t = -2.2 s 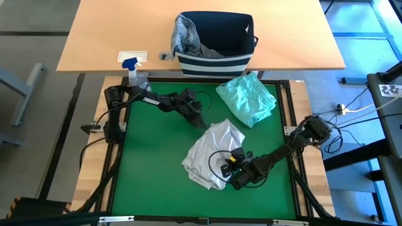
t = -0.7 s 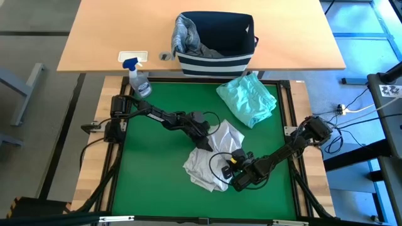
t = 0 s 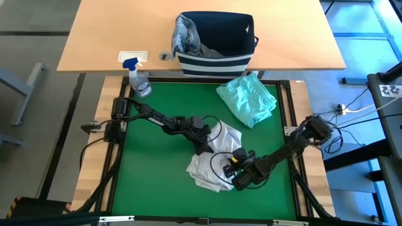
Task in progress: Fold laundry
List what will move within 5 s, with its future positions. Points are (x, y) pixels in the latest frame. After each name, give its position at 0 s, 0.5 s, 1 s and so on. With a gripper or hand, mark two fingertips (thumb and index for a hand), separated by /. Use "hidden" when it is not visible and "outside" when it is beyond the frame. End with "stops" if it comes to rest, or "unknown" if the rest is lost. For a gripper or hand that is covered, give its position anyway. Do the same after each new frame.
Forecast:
white garment: (215, 157) (229, 144) (236, 125) (243, 106) (247, 96) stops
robot's left gripper: (212, 153)/(212, 154) (228, 141)/(228, 142) (237, 108)/(238, 109) (240, 91)/(240, 92) (235, 89)/(238, 92) (227, 93)/(229, 96) (210, 89)/(213, 94) (208, 91)/(210, 96) (212, 88)/(214, 93) (214, 91)/(216, 96) (196, 63)/(199, 69)
robot's right gripper: (229, 158)/(230, 157) (243, 141)/(245, 140) (261, 109)/(263, 108) (262, 90)/(264, 89) (263, 88)/(267, 86) (259, 82)/(267, 78) (240, 81)/(246, 79) (240, 85)/(246, 81) (236, 95)/(241, 90) (238, 104)/(243, 99) (236, 88)/(241, 82)

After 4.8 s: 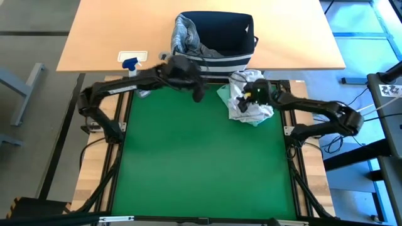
blue-gray striped shirt: (192, 41) (192, 41) (192, 41) (193, 42) (194, 44) (195, 43) (197, 35) (214, 31) (255, 65) (274, 138) (244, 155)
hand on the left: outside (130, 218)/(124, 211) (114, 202)/(107, 194) (114, 202)/(107, 194) (114, 202)/(107, 194) (113, 202)/(107, 193) (113, 202)/(107, 193) (114, 204)/(108, 196) (117, 214)/(111, 206) outside outside
hand on the right: outside outside (215, 208)/(229, 189) (202, 187)/(215, 171) (198, 180)/(208, 166) (200, 176)/(208, 161) (212, 185)/(220, 168) (231, 210)/(249, 193) outside outside outside
robot's left gripper: (210, 82)/(212, 87) (175, 42)/(179, 48) (163, 35)/(167, 40) (162, 36)/(166, 41) (162, 36)/(166, 41) (162, 36)/(166, 41) (161, 35)/(165, 40) (161, 33)/(166, 38) (170, 31)/(174, 37) (183, 48)/(187, 54) (161, 80)/(167, 86)
robot's right gripper: (236, 98)/(242, 93) (231, 64)/(237, 58) (205, 36)/(211, 30) (195, 36)/(200, 32) (192, 41)/(198, 36) (193, 39)/(194, 38) (199, 12)/(199, 11) outside (315, 39)/(315, 38) (328, 63)/(327, 62) (218, 64)/(218, 63)

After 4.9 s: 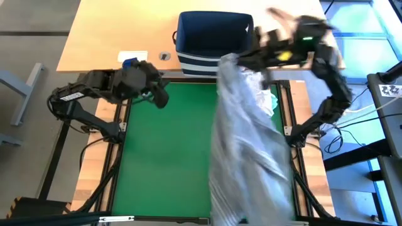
blue-gray striped shirt: (249, 158) (224, 144) (203, 132) (203, 132) (203, 132) (203, 132) (203, 133) (199, 131) (194, 128) stops
robot's left gripper: (165, 74)/(170, 80) (148, 93)/(152, 100) (167, 118)/(169, 125) (180, 123)/(183, 129) (182, 139)/(183, 146) (187, 149)/(185, 156) (186, 136)/(186, 136) (167, 80)/(168, 80) (167, 76)/(167, 76) (168, 80)/(168, 80) (169, 82)/(169, 83)
robot's right gripper: (232, 59)/(232, 59) (185, 93)/(185, 92) (186, 133)/(186, 132) (214, 131)/(214, 122) (226, 137)/(227, 129) (224, 139)/(226, 132) (222, 137)/(223, 129) (215, 118)/(217, 109) (199, 126)/(202, 119) (192, 121)/(195, 116) (190, 121)/(196, 113)

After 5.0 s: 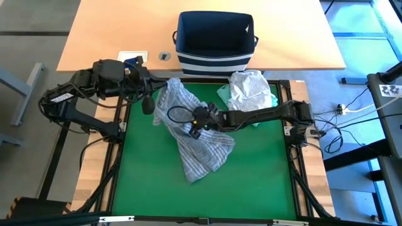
blue-gray striped shirt: (193, 129) (193, 129) (197, 126) (197, 113) (197, 100) (197, 87) (193, 86) (193, 122) (208, 172) (207, 162) (199, 155)
robot's left gripper: (169, 82)/(169, 83) (169, 83)/(169, 83) (166, 78)/(166, 79) (161, 75)/(161, 76) (152, 67)/(152, 67) (134, 38)/(135, 39) (142, 49)/(142, 49) (145, 108)/(145, 108) (117, 145)/(116, 145) (145, 87)/(145, 87) (153, 101)/(153, 101)
robot's right gripper: (190, 121)/(196, 113) (189, 112)/(192, 108) (213, 98)/(213, 97) (252, 64)/(253, 63) (254, 62)/(255, 62) (255, 43)/(256, 42) (250, 45)/(250, 44) (239, 110)/(239, 109) (293, 177)/(291, 176) (269, 118)/(269, 117) (242, 103)/(242, 102)

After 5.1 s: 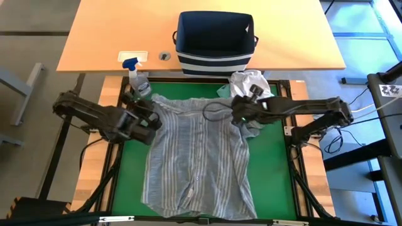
robot's left gripper: (152, 101)/(152, 101) (147, 91)/(147, 91) (156, 99)/(157, 102) (172, 144)/(172, 147) (163, 178)/(164, 180) (154, 195)/(155, 198) (170, 175)/(171, 178) (172, 129)/(173, 131) (184, 123)/(184, 126) (184, 99)/(185, 102) (181, 78)/(183, 80)
robot's right gripper: (238, 101)/(238, 100) (230, 87)/(231, 86) (226, 92)/(232, 87) (222, 149)/(223, 138) (237, 176)/(238, 166) (264, 187)/(264, 177) (242, 168)/(244, 158) (225, 136)/(229, 127) (224, 131)/(228, 123) (226, 138)/(230, 130) (225, 140)/(229, 132)

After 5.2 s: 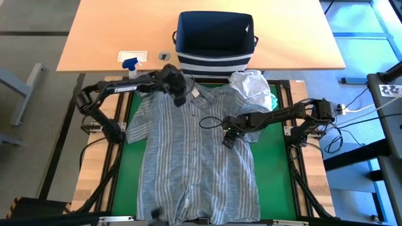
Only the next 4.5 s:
robot's left gripper: (186, 89)/(187, 91) (178, 125)/(179, 127) (174, 130)/(175, 132) (176, 129)/(177, 132) (176, 130)/(177, 132) (176, 131)/(176, 133) (165, 132)/(165, 134) (170, 116)/(171, 119) stops
robot's right gripper: (225, 140)/(229, 133) (218, 128)/(221, 119) (211, 107)/(215, 100) (217, 88)/(223, 82) (213, 89)/(217, 81) (218, 140)/(220, 132) (219, 134)/(220, 125) (255, 116)/(261, 110) (262, 127)/(270, 125) (255, 125)/(262, 123)

